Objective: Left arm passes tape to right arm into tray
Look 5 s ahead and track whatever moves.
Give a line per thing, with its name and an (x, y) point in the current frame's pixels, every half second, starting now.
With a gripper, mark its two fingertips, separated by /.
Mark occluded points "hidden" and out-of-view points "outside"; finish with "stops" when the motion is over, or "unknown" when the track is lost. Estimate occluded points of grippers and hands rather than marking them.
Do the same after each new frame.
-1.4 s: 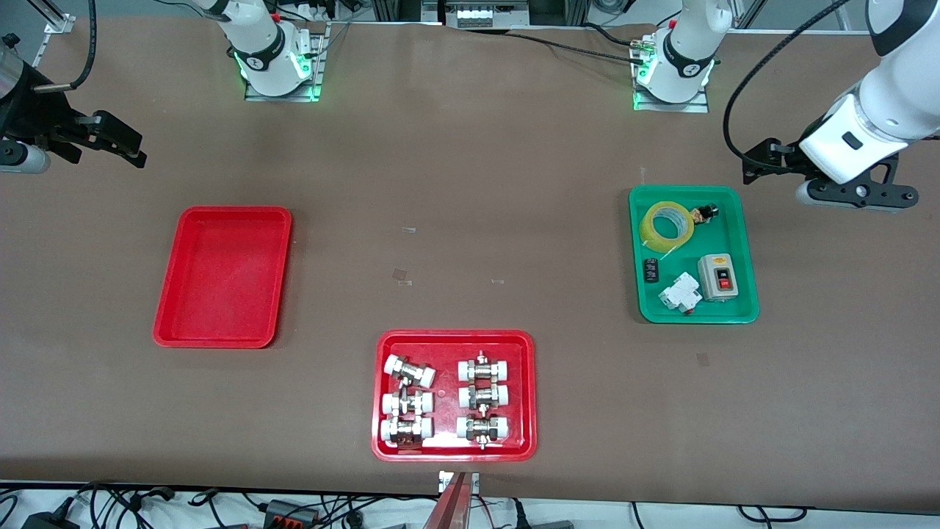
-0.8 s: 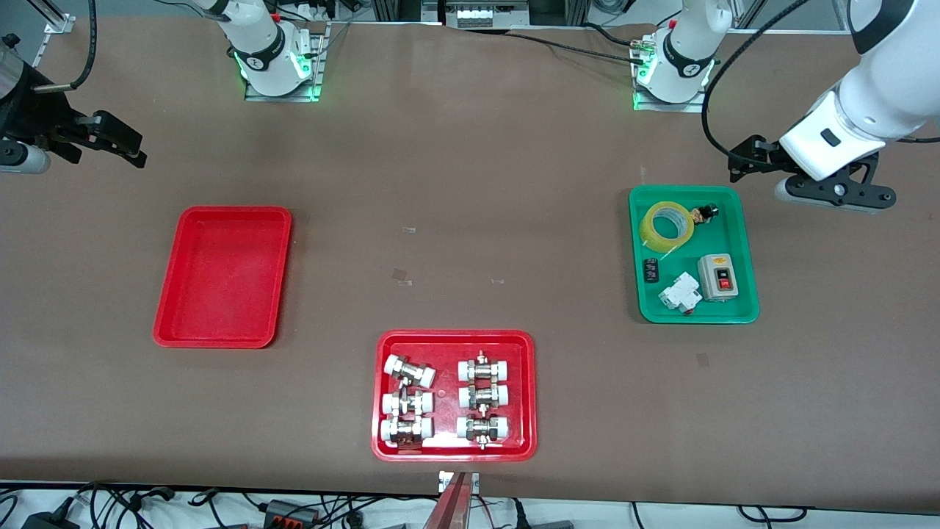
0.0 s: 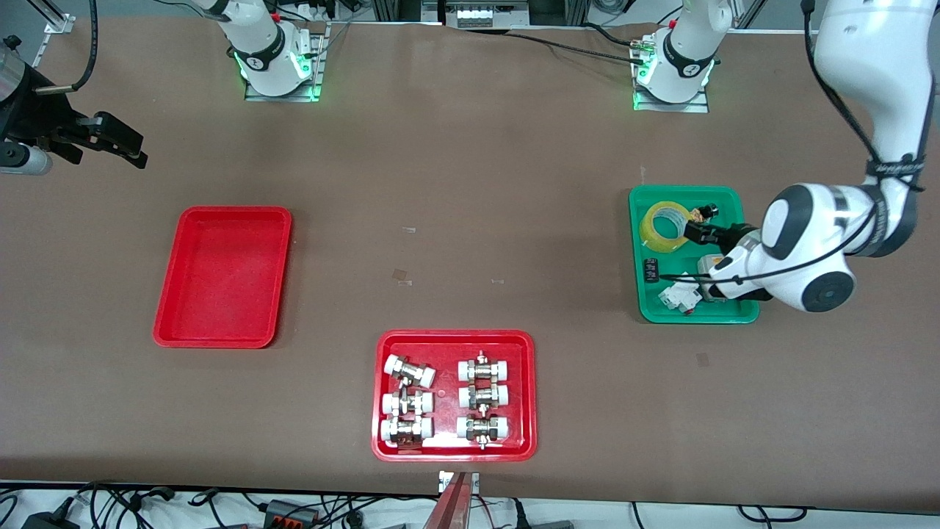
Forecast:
yellow tape roll: (667, 226) (667, 226) (667, 226) (668, 224) (674, 216) (652, 216) (558, 219) (450, 246) (400, 268) (389, 277) (386, 281)
robot's left gripper: (688, 225)/(728, 228) (673, 219)/(710, 222) (668, 214)/(703, 217) (674, 215)/(689, 217) (691, 213)/(699, 214) (682, 217)/(692, 220) (583, 208)/(593, 211) (453, 243)/(462, 240) (412, 251)/(419, 243) (395, 258)/(400, 249) (393, 262)/(399, 253)
robot's right gripper: (82, 159)/(141, 163) (82, 159)/(141, 163) (82, 159)/(141, 163) (82, 159)/(141, 163) (82, 159)/(141, 163) (83, 158)/(142, 163) (107, 169)/(164, 168) (183, 181)/(219, 168) (270, 243)/(291, 226) (340, 272)/(362, 254) (351, 286)/(373, 270)

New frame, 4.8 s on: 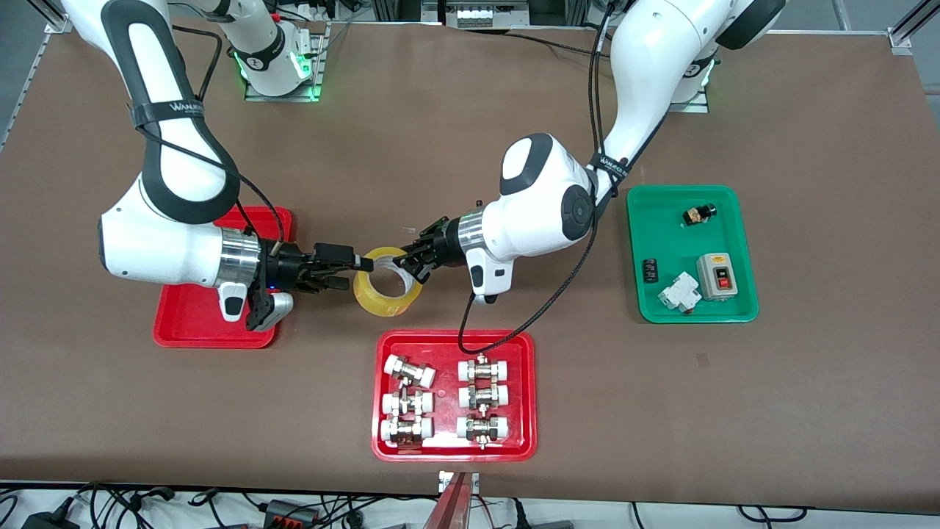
yellow tape roll: (386, 281) (386, 281) (386, 281) (377, 283) (305, 270) (250, 257) (234, 259) (225, 268) (222, 276) stops
robot's left gripper: (394, 262)/(399, 253) (392, 261)/(398, 253) (392, 263)/(398, 253) (456, 291)/(482, 264) (602, 300)/(633, 262) (715, 274)/(763, 254) (728, 250)/(784, 241) (714, 229)/(768, 223) (736, 232)/(791, 226) (740, 208)/(798, 202) (736, 191)/(794, 187)
robot's right gripper: (348, 284)/(371, 267) (357, 286)/(372, 276) (358, 287)/(371, 277) (360, 287)/(373, 278) (267, 275)/(279, 267) (215, 264)/(223, 253) (216, 267)/(225, 254) (201, 282)/(220, 256) (183, 290)/(206, 260) (154, 270)/(193, 245) (105, 191)/(162, 180)

